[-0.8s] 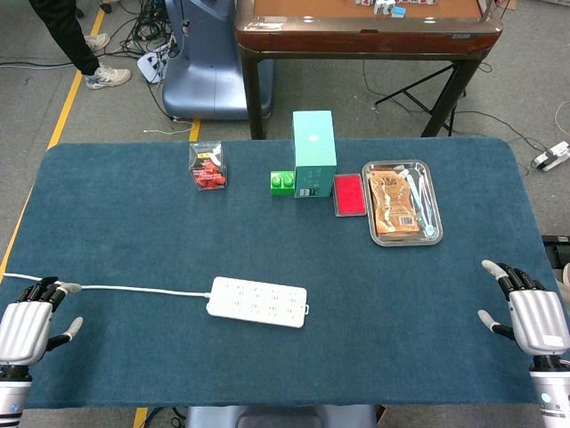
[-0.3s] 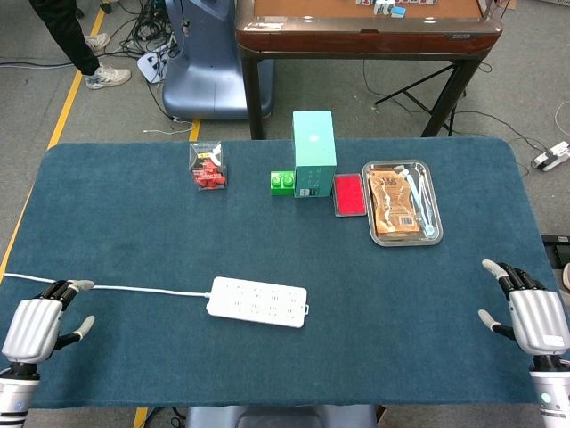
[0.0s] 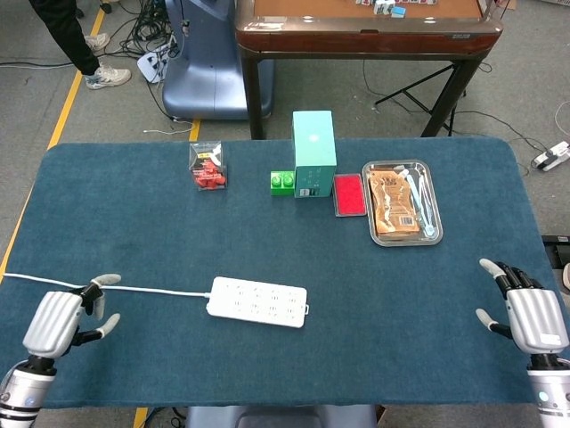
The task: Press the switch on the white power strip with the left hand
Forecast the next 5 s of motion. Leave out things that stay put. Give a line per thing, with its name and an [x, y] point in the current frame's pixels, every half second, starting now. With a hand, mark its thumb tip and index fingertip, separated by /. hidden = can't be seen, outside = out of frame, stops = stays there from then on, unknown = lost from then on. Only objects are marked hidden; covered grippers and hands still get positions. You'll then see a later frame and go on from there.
left robot hand: [118, 315]/[119, 277] [182, 323]/[199, 300] [222, 324]/[245, 309] [234, 320]/[255, 305] [234, 317]/[254, 301] [229, 312]/[247, 297] [218, 311]/[235, 295] [210, 312]/[226, 295] [211, 312]/[227, 296] [211, 311]/[226, 296] [206, 307]/[222, 291]
right robot hand: [477, 310]/[481, 260] [484, 308]/[490, 258] [488, 308]/[495, 257] [487, 308]/[494, 257] [486, 308]/[492, 256] [484, 307]/[489, 255] [481, 307]/[486, 255] [479, 307]/[484, 256] [478, 308]/[483, 257] [476, 308]/[480, 257] [474, 307]/[478, 257]

